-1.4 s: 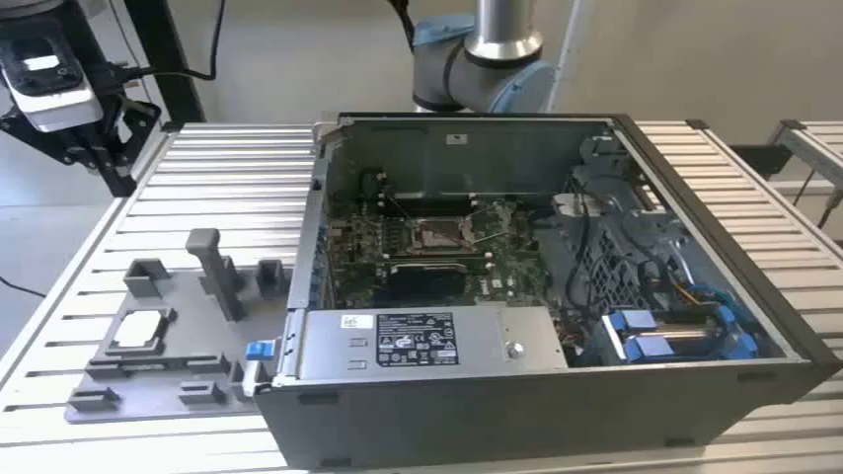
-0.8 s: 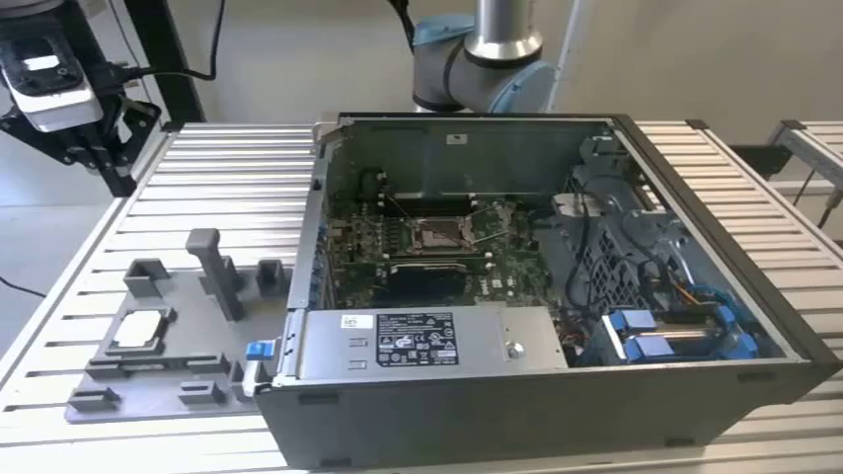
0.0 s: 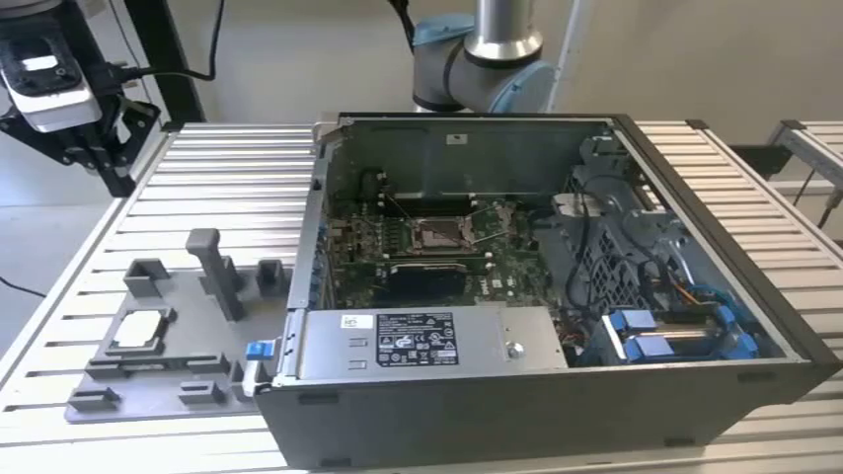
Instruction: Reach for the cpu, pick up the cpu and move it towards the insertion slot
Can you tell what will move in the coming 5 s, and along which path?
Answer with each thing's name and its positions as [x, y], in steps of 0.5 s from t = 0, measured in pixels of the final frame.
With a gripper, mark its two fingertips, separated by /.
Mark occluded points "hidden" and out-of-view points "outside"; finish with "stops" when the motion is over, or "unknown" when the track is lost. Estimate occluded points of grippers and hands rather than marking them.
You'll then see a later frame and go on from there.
gripper: [123, 186]/[123, 186] [116, 187]/[116, 187] [106, 192]/[106, 192] [94, 194]/[94, 194] [88, 195]/[88, 195] [83, 194]/[83, 194] [83, 194]/[83, 194] [125, 185]/[27, 184] stops

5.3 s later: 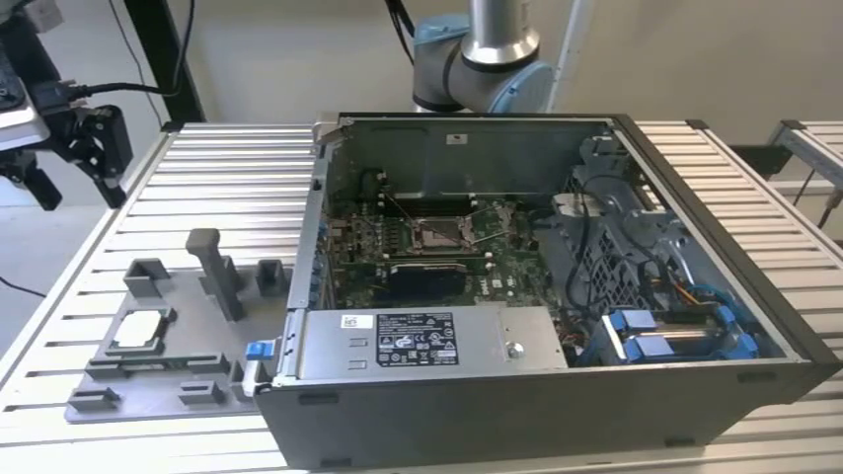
gripper: [127, 190]/[31, 190] [130, 196]/[35, 196] [132, 200]/[38, 200] [134, 204]/[41, 204] [136, 208]/[44, 209] [138, 211]/[46, 212] [139, 214]/[48, 215] [141, 219]/[51, 220] [144, 224]/[55, 226] [146, 230]/[58, 231] [147, 236]/[59, 237]

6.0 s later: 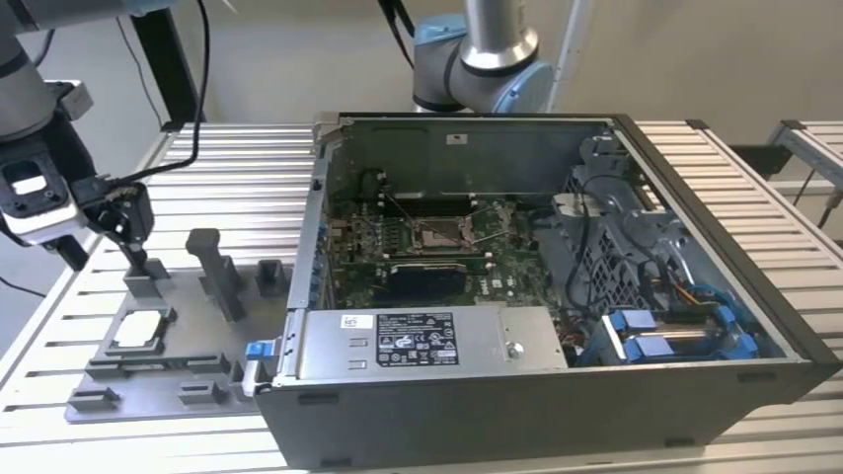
gripper: [146, 251]/[58, 253] [147, 259]/[59, 261] [148, 264]/[61, 266] [150, 269]/[64, 271] [152, 272]/[66, 275] [152, 276]/[68, 278] [154, 280]/[70, 282] [156, 285]/[74, 288] [159, 290]/[77, 293] [159, 295]/[78, 298] [160, 301]/[78, 304]

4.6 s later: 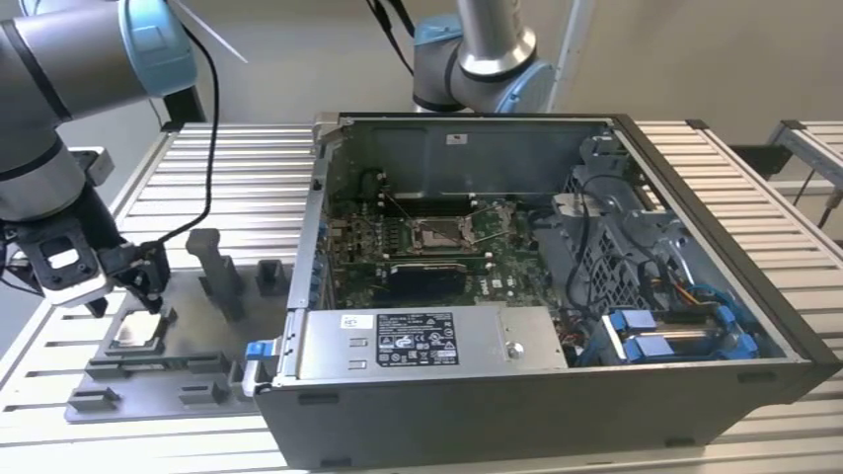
gripper: [159, 296]/[78, 299] [160, 302]/[79, 305] [161, 305]/[80, 308] [162, 307]/[82, 310] [163, 309]/[83, 312] [164, 311]/[85, 315] stops

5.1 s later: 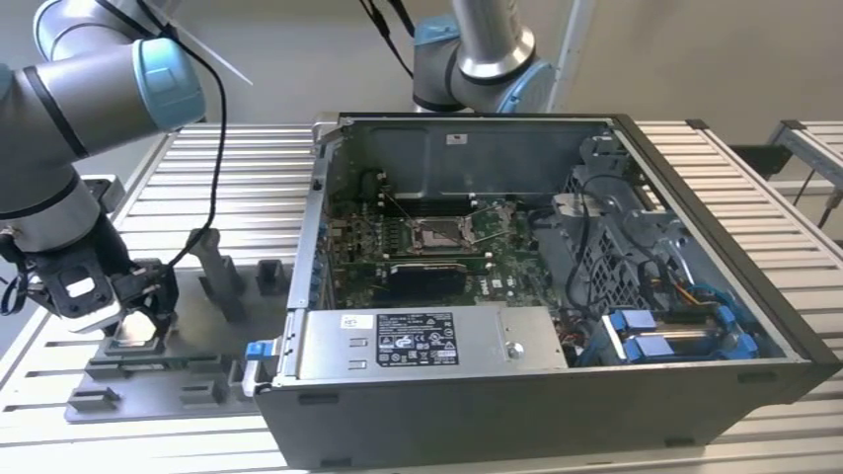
silver square CPU: [138, 328] [138, 328] [138, 328] [138, 328] [138, 328] [138, 328] [137, 327] [135, 324] [132, 321] [130, 318] [128, 314]
gripper: [166, 316]/[88, 319] [167, 316]/[89, 319] [167, 316]/[89, 319] [167, 316]/[89, 319] [142, 321]/[121, 322] [132, 323]/[132, 323] [132, 322]/[132, 322] [129, 318]/[129, 318] [127, 316]/[127, 316] stops

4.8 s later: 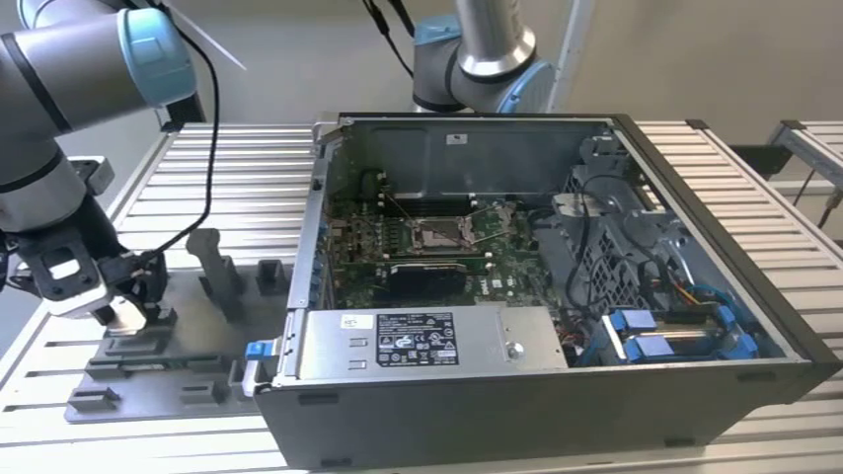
silver square CPU: [129, 316] [126, 312] [123, 308] [121, 306] [119, 303] [118, 301] [114, 297] [111, 293] [107, 288] [103, 283] [99, 278]
gripper: [124, 311]/[124, 311] [122, 308]/[122, 308] [120, 305]/[120, 305] [119, 303]/[119, 303] [117, 301]/[117, 301] [116, 299]/[116, 299] [114, 296]/[114, 296] [111, 292]/[111, 292] [108, 288]/[108, 288] [103, 280]/[103, 280] [100, 275]/[100, 275]

